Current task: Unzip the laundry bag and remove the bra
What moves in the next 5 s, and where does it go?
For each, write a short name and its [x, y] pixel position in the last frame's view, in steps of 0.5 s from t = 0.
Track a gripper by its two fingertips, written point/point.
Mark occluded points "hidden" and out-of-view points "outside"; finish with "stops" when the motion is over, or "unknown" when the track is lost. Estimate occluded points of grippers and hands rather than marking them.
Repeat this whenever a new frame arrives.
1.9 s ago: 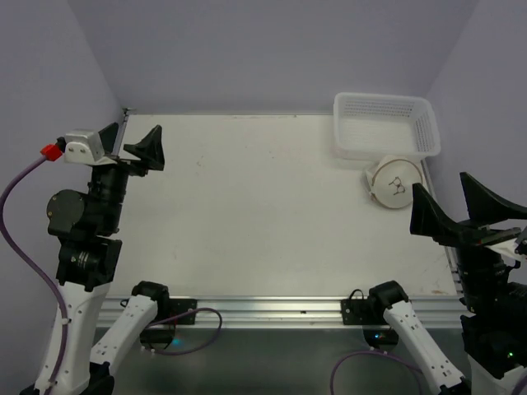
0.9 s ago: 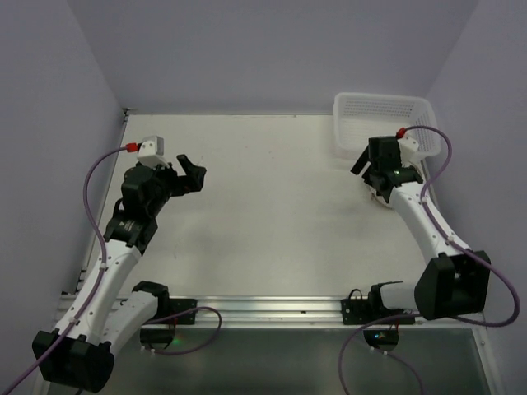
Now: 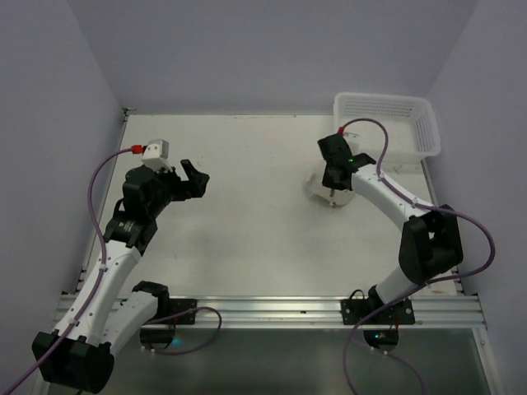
round white mesh laundry bag: [331, 188] [285, 203] [266, 206] [266, 203] [268, 200] [269, 192] [268, 190] [268, 190] [268, 189] [265, 190] [277, 188]
robot's left gripper: [181, 178]/[207, 176] [182, 185]/[207, 179] [218, 194]/[242, 187] [254, 204]/[275, 201] [265, 202]/[265, 202] [265, 188]/[265, 188] [268, 186]/[268, 186] [268, 186]/[268, 186] [267, 184]/[267, 184] [259, 184]/[259, 184] [260, 182]/[260, 182]
robot's right gripper: [334, 183]/[334, 183] [256, 217]/[270, 208] [274, 180]/[302, 177] [307, 206]/[330, 213] [291, 214]/[308, 214] [282, 219]/[293, 216] [280, 210]/[287, 206] [279, 211]/[283, 208] [282, 209]/[282, 209] [289, 211]/[289, 211] [293, 214]/[293, 214]

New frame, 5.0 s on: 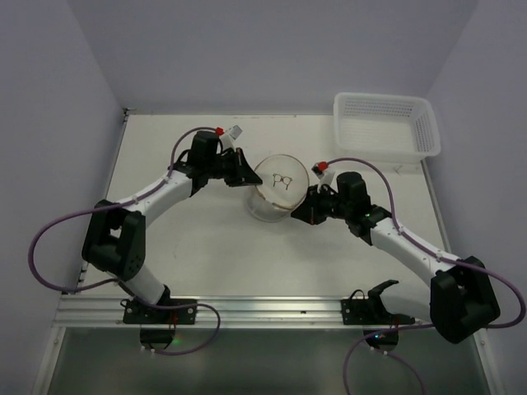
round white mesh laundry bag: [278, 188] [277, 185] [273, 185] [275, 184] [272, 182] [272, 181] [273, 182] [276, 183] [285, 182] [279, 201] [279, 202]
robot's left gripper: [261, 181]/[261, 181] [244, 185]/[261, 175] [262, 194]/[263, 194] [258, 189]/[258, 189] [249, 167]/[261, 162] [246, 187]/[261, 179] [256, 190]/[259, 188] [256, 190]/[256, 190] [260, 179]/[260, 179] [245, 165]/[263, 158] [245, 190]/[259, 183]
robot's right gripper: [292, 214]/[292, 214] [272, 213]/[272, 213] [265, 209]/[265, 209] [303, 205]/[303, 205] [270, 209]/[270, 209] [260, 201]/[260, 201] [260, 202]/[260, 202] [275, 205]/[275, 205] [295, 202]/[295, 202] [256, 196]/[256, 196] [256, 200]/[256, 200]

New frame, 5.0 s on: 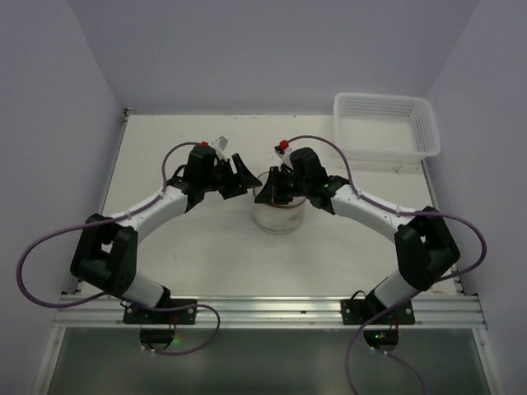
round white mesh laundry bag: [279, 202] [279, 200] [280, 190] [269, 194] [268, 192] [266, 191] [252, 189] [249, 193] [249, 193] [251, 193] [263, 195]
robot's left gripper: [248, 190]/[261, 184] [261, 192]/[261, 192] [259, 169]/[263, 168] [236, 183]/[254, 174] [250, 190]/[251, 189] [252, 190]/[252, 190] [238, 202]/[242, 200] [211, 188]/[231, 179] [215, 184]/[225, 181] [225, 182]/[225, 182] [260, 183]/[262, 183]
robot's right gripper: [256, 200]/[256, 200] [281, 211]/[281, 211] [288, 211]/[288, 211] [256, 197]/[256, 197] [253, 202]/[253, 202] [288, 204]/[288, 204] [277, 196]/[279, 196] [284, 184]/[305, 183] [294, 184]/[316, 183] [295, 188]/[318, 187] [309, 184]/[333, 183]

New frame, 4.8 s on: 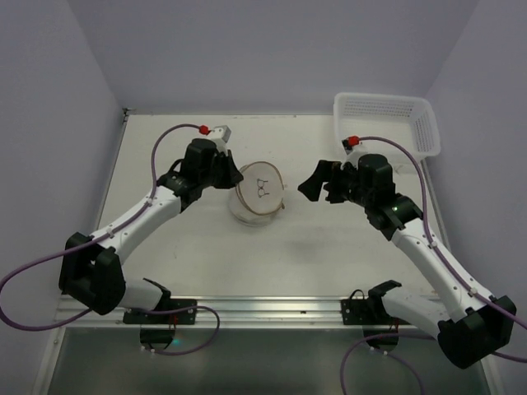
round white mesh laundry bag: [257, 193] [275, 199] [286, 202] [290, 202] [290, 202] [291, 205] [290, 205] [290, 206] [289, 205] [288, 204] [285, 201]
robot's left gripper: [242, 177]/[242, 177] [287, 197]/[294, 201] [325, 223]/[343, 242] [263, 161]/[289, 170] [242, 187]/[258, 189] [247, 202]/[247, 202] [246, 201]/[246, 201] [242, 202]/[242, 202] [242, 203]/[242, 203] [245, 206]/[245, 206] [246, 201]/[246, 201]
robot's right gripper: [300, 187]/[323, 186] [325, 182]/[350, 182] [353, 183]/[380, 187] [318, 169]/[343, 172] [270, 182]/[291, 181] [253, 197]/[274, 192] [253, 201]/[274, 195] [255, 198]/[276, 195] [260, 199]/[274, 197] [265, 197]/[265, 197] [273, 184]/[273, 184]

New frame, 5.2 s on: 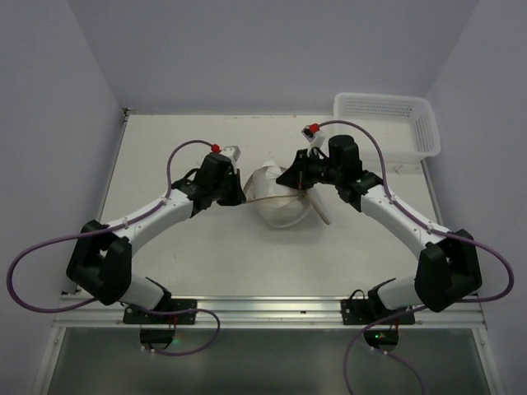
round white mesh laundry bag: [283, 200] [273, 210] [283, 230] [285, 234] [286, 234] [286, 233] [285, 232] [285, 231] [284, 227] [283, 221] [285, 223]
white bra: [274, 188] [268, 187] [276, 141] [345, 91] [367, 120] [361, 129] stops
robot's left gripper: [244, 199]/[244, 199] [253, 193]/[253, 193] [246, 205]/[246, 205] [244, 205]/[244, 205] [246, 201]/[246, 201] [246, 199]/[246, 199] [246, 194]/[246, 194] [244, 194]/[244, 194] [243, 194]/[243, 194] [230, 193]/[230, 193] [232, 197]/[232, 197]
robot's right gripper: [277, 180]/[277, 180] [259, 173]/[259, 173] [280, 141]/[280, 141] [375, 72]/[375, 72] [377, 109]/[378, 109] [369, 110]/[391, 123] [276, 161]/[296, 159] [249, 210]/[259, 205] [248, 215]/[269, 207] [249, 214]/[266, 207] [257, 213]/[257, 213]

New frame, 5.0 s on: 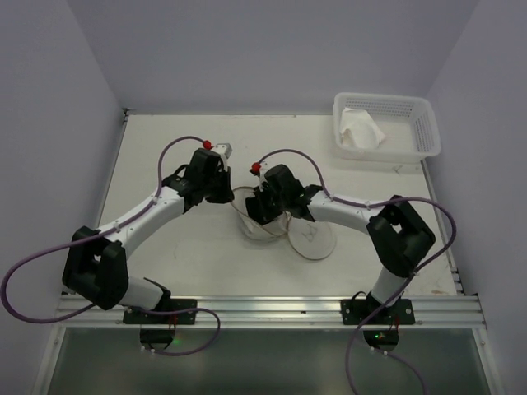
round white mesh laundry bag: [285, 223] [257, 228] [277, 208] [275, 210] [266, 200] [266, 199] [265, 200] [264, 200] [252, 202] [254, 210] [254, 211]
black bra: [262, 208] [262, 196] [271, 176] [274, 168] [306, 127] [388, 92] [397, 128] [399, 137] stops
robot's left gripper: [233, 197]/[233, 197] [240, 193]/[240, 193] [249, 197]/[249, 197] [262, 193]/[262, 193] [248, 194]/[248, 194] [248, 194]/[248, 194] [246, 198]/[246, 198] [243, 198]/[243, 198] [229, 202]/[229, 202] [209, 207]/[209, 207] [209, 209]/[209, 209]
robot's right gripper: [256, 214]/[256, 214] [258, 199]/[258, 199] [278, 175]/[278, 175] [270, 156]/[270, 156] [314, 112]/[314, 112] [398, 74]/[398, 74] [406, 115]/[406, 116] [395, 98]/[414, 115] [312, 165]/[332, 177] [280, 208]/[300, 216] [288, 215]/[309, 223]

